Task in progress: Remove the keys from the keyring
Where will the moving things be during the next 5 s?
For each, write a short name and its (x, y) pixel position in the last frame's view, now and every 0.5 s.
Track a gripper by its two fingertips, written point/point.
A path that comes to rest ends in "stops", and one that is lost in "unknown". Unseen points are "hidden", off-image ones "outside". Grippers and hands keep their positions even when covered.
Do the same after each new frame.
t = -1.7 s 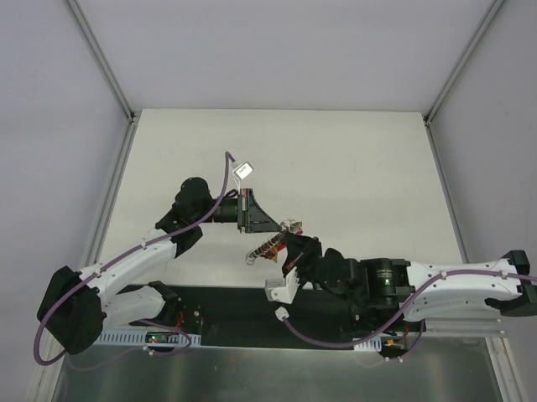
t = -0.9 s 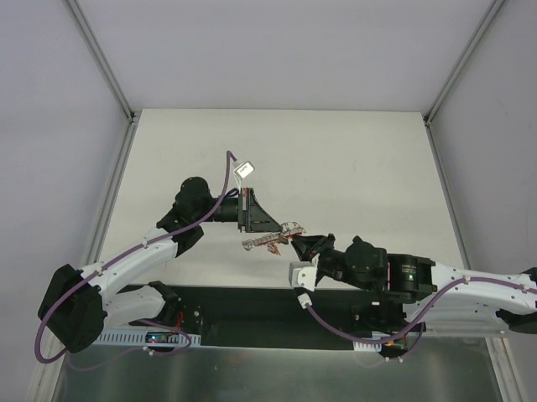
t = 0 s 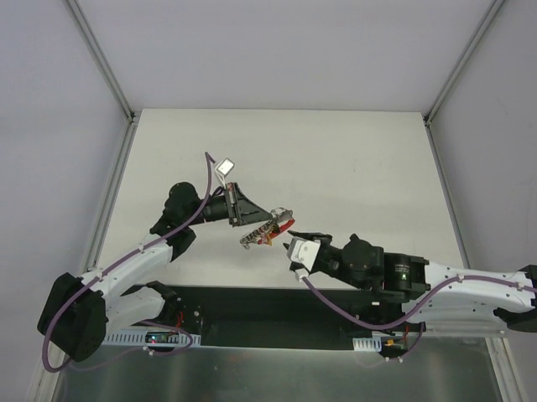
metal key organizer with red handle and rings: (269, 227) (266, 222) (262, 218) (262, 218) (261, 217) (260, 216) (260, 216) (258, 215) (257, 214) (258, 215) (258, 219)
key with yellow head: (268, 240) (266, 235) (264, 231) (263, 230) (262, 231) (263, 229) (262, 229) (261, 229) (261, 228) (260, 227) (265, 222)
robot's left gripper: (272, 215)/(272, 215) (265, 207)/(265, 206) (264, 204)/(264, 204) stops
robot's right gripper: (284, 242)/(288, 232) (285, 240)/(291, 229) (271, 229)/(279, 219) (263, 223)/(266, 218) (266, 218)/(268, 215) (266, 220)/(273, 211) (266, 222)/(274, 210) (260, 221)/(265, 214) (264, 213)/(264, 213) (267, 210)/(268, 210) (272, 207)/(272, 207)

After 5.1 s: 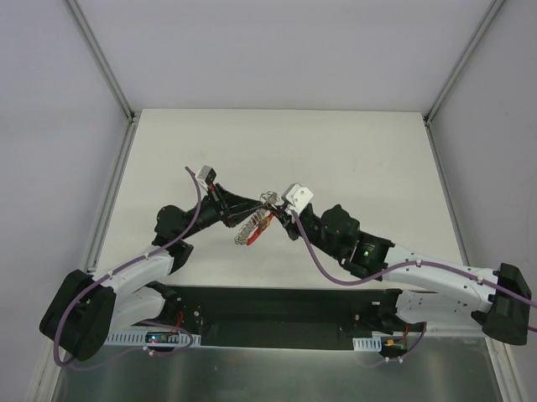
metal key organizer with red handle and rings: (258, 220) (255, 219) (258, 216) (259, 217) (260, 219) (259, 219) (264, 226) (261, 231) (262, 237) (265, 243) (263, 242)
key with yellow head: (266, 221) (263, 223) (264, 226) (265, 228) (267, 230) (266, 229) (269, 238) (265, 242) (269, 243) (273, 244) (274, 246)
robot's left gripper: (261, 202)/(260, 201) (261, 201)/(261, 201) (262, 201)/(262, 201) (263, 204)/(262, 203) (265, 206)/(264, 205) (265, 207)/(265, 207) (261, 210)/(261, 210) (255, 217)/(255, 217) (258, 228)/(259, 228) stops
robot's right gripper: (271, 208)/(272, 208) (267, 214)/(267, 214) (265, 215)/(265, 215) (266, 215)/(267, 214) (267, 219)/(268, 219) (268, 221)/(269, 221) (273, 219)/(273, 218) (269, 225)/(269, 225) (267, 226)/(267, 225) stops

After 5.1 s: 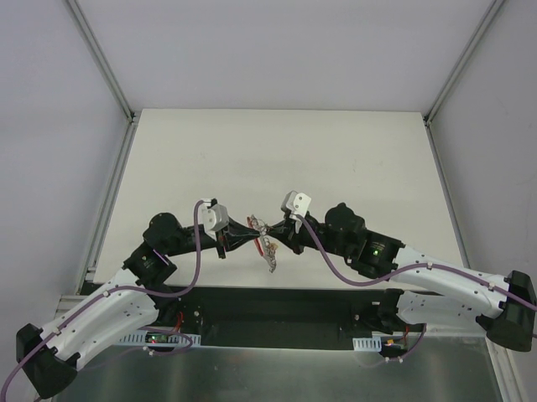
metal key organizer with red handle and rings: (263, 242) (260, 242) (263, 241) (265, 240) (266, 238) (268, 237) stops
robot's left gripper: (260, 233)/(260, 234) (262, 238)/(262, 239) (262, 237)/(262, 238) (261, 238)/(261, 239) (261, 237)/(261, 238) (259, 236)/(259, 237) (264, 233)/(266, 244) (264, 225)/(267, 234) (268, 231)/(270, 237) (270, 226)/(272, 232) (268, 223)/(270, 229)

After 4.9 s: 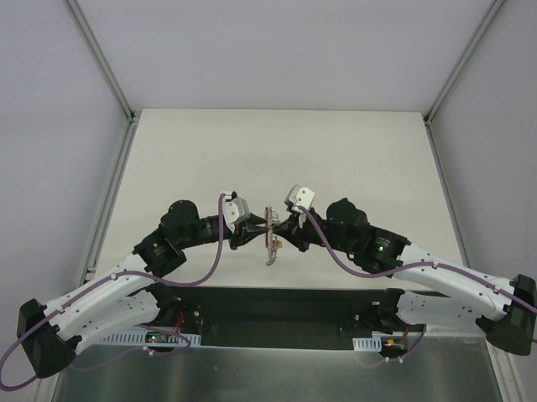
metal key organizer with red handle and rings: (271, 234) (269, 234) (272, 234) (273, 233) (273, 234) (274, 234) (274, 234) (273, 236) (272, 238) (271, 243) (273, 246)
robot's left gripper: (268, 222)/(270, 228) (266, 227)/(267, 233) (267, 230)/(269, 236) (270, 228)/(272, 233) (270, 225)/(271, 230) (271, 224)/(273, 229) (273, 226)/(274, 229) (275, 228)/(275, 229) (274, 232)/(274, 233) (274, 237)/(274, 238) (275, 240)/(275, 242)

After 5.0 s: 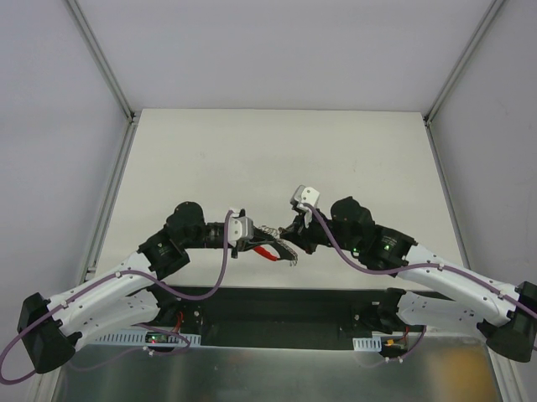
metal key organizer with red handle and rings: (274, 246) (274, 248) (275, 253) (274, 258) (276, 264) (278, 241) (275, 246) (284, 241) (292, 238) (291, 245) (288, 245)
key with yellow head: hidden hidden hidden hidden hidden (285, 251) (276, 259) hidden (295, 250) (302, 252) (296, 251)
robot's left gripper: (275, 240)/(275, 242) (278, 244)/(278, 245) (278, 245)/(278, 246) (277, 249)/(277, 250) (276, 255)/(276, 256) (276, 254)/(276, 255) (272, 237)/(271, 246) (273, 240)/(272, 250) (283, 250)/(282, 258) (285, 230)/(286, 239) (288, 234)/(288, 241)
robot's right gripper: (281, 233)/(282, 232) (283, 235)/(283, 235) (283, 238)/(284, 237) (283, 241)/(283, 241) (280, 248)/(280, 248) (280, 243)/(281, 242) (283, 242)/(283, 241) (288, 241)/(288, 241) stops

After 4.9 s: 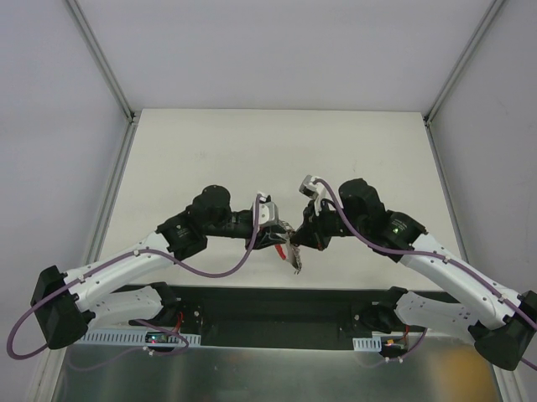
robot's right gripper: (291, 239)/(291, 239) (291, 238)/(291, 238) (292, 238)/(292, 237) (295, 237)/(295, 237) (294, 238)/(295, 236) (298, 242)/(301, 235) (298, 247)/(299, 241) (294, 244)/(295, 238) (294, 247)/(294, 243) stops

